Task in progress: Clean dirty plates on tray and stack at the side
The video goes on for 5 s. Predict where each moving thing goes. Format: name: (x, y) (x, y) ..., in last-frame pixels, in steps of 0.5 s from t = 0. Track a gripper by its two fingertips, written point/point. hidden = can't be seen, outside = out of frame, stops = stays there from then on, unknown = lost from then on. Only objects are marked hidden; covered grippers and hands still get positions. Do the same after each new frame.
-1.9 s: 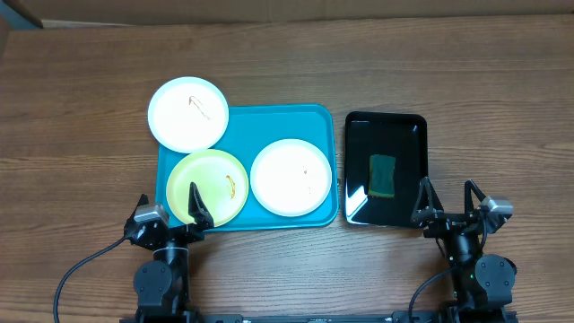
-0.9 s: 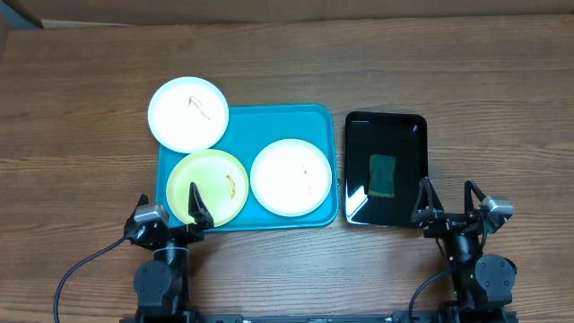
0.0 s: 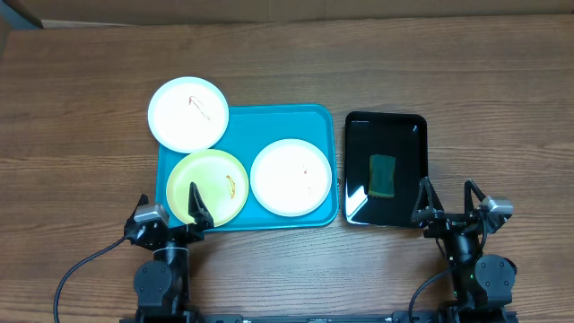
robot's left gripper: (147, 195)/(191, 184) (147, 195)/(191, 184) (147, 195)/(191, 184) (147, 195)/(191, 184) (147, 195)/(191, 184) (147, 195)/(191, 184) (167, 185)/(214, 188) (162, 173)/(217, 180) (206, 182)/(229, 176) (244, 190)/(269, 187) (251, 205)/(273, 202)
robot's right gripper: (427, 180)/(467, 184) (427, 180)/(467, 184) (427, 180)/(467, 184) (422, 183)/(462, 184) (430, 150)/(479, 164) (409, 153)/(449, 169) (382, 181)/(419, 188) (379, 175)/(411, 181) (377, 181)/(400, 186) (378, 186)/(404, 191) (378, 185)/(405, 191)

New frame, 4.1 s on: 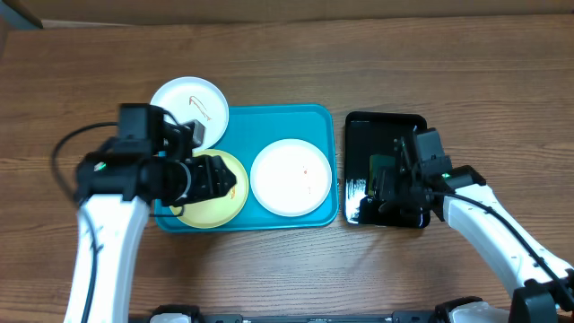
white plate with small specks: (291, 178) (292, 177) (294, 176) (295, 174) (295, 169) (295, 169) (294, 169) (295, 168) (296, 167) (299, 165) (302, 167)
robot's left gripper: (211, 188)/(237, 181) (251, 192)/(275, 190) (254, 205)/(274, 201) (265, 203)/(280, 200) (261, 192)/(283, 189) (251, 169)/(276, 167) (253, 167)/(271, 166) (253, 167)/(265, 166) (258, 168)/(258, 168) (259, 168)/(267, 168) (264, 169)/(264, 169)

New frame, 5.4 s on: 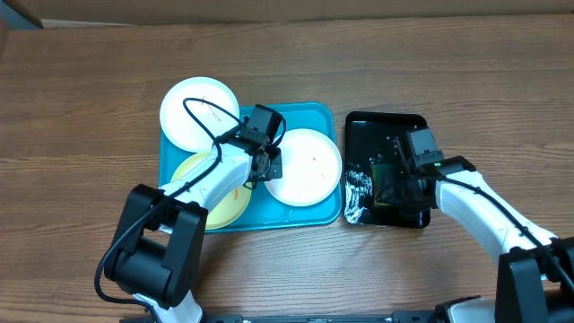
green and yellow sponge: (386, 185) (385, 186) (385, 186) (387, 171) (390, 173) (392, 175) (378, 170) (357, 165) (337, 162) (321, 160) (321, 164)
robot's right gripper: (391, 195)/(392, 195) (378, 184)/(403, 189) (378, 181)/(397, 186) (387, 167)/(388, 167) (394, 172)/(394, 172) (393, 172)/(393, 172) (388, 174)/(388, 174) (329, 160)/(329, 160) (320, 164)/(320, 164) stops

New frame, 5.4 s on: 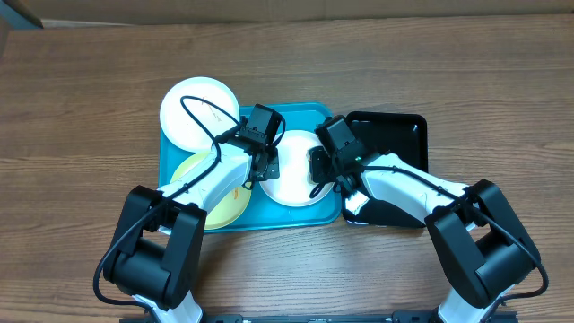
white plate with small specks: (298, 168) (298, 168) (298, 168) (298, 168) (298, 168) (298, 168) (298, 167) (293, 159) (274, 146) (269, 130) (272, 118)
green and yellow sponge: (320, 167) (307, 168) (312, 152) (305, 157) (306, 167) (352, 167) (390, 171) (394, 183) stops
robot's left gripper: (259, 169)/(259, 169) (259, 169)/(259, 169) (259, 169)/(259, 169) (258, 170)/(258, 170) (258, 170)/(258, 170) (258, 170)/(259, 170) (258, 171)/(258, 171) (256, 148)/(256, 148) (236, 139)/(237, 139) (231, 122)/(231, 122) (244, 119)/(245, 119)
robot's right gripper: (321, 166)/(321, 166) (305, 168)/(305, 168) (315, 146)/(315, 146) (312, 159)/(312, 159) (294, 171)/(294, 171) (340, 136)/(340, 136) (393, 175)/(393, 175) (386, 179)/(406, 184) (376, 177)/(416, 187) stops

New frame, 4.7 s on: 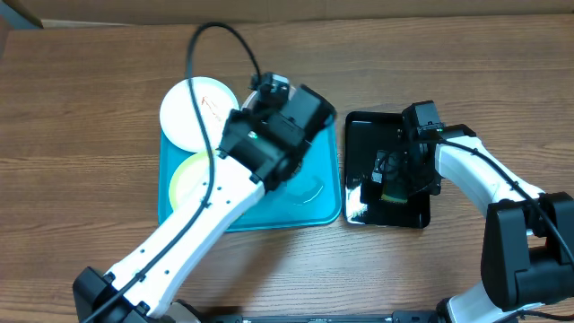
white plate with small specks: (271, 120) (272, 116) (276, 112) (273, 112) (244, 126) (130, 131) (104, 146) (109, 165) (116, 173) stops
robot's left gripper: (238, 120)/(238, 120) (241, 117)/(241, 117) (246, 113)/(246, 113) (237, 110)/(237, 110) (206, 115)/(206, 115) (79, 146)/(80, 146) (70, 191)/(70, 191) (73, 207)/(87, 186) (110, 195)/(136, 162) (160, 189)/(180, 177) (168, 206)/(182, 198)

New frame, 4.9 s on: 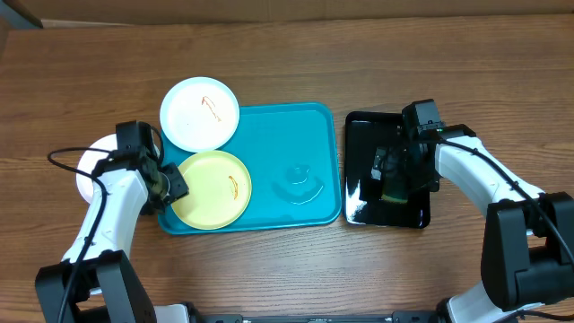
yellow-green plate: (210, 189) (216, 188) (244, 181) (271, 174) stops
green and yellow sponge: (395, 183) (395, 183) (395, 183) (395, 183) (395, 183) (394, 183) (394, 184) (393, 185) (393, 188) (386, 184) (383, 182)
robot's left gripper: (165, 201)/(181, 192) (179, 206)/(186, 202) (212, 197)/(220, 194) (232, 191)/(243, 189) (222, 182)/(231, 180) (227, 188)/(236, 185) stops
robot's right gripper: (375, 172)/(414, 182) (375, 171)/(414, 181) (375, 171)/(414, 181) (375, 171)/(414, 181) (375, 171)/(414, 181) (372, 162)/(410, 172) (374, 174)/(413, 185) (384, 172)/(405, 178) (385, 179)/(407, 185) (388, 185)/(389, 186) (364, 193)/(404, 200)

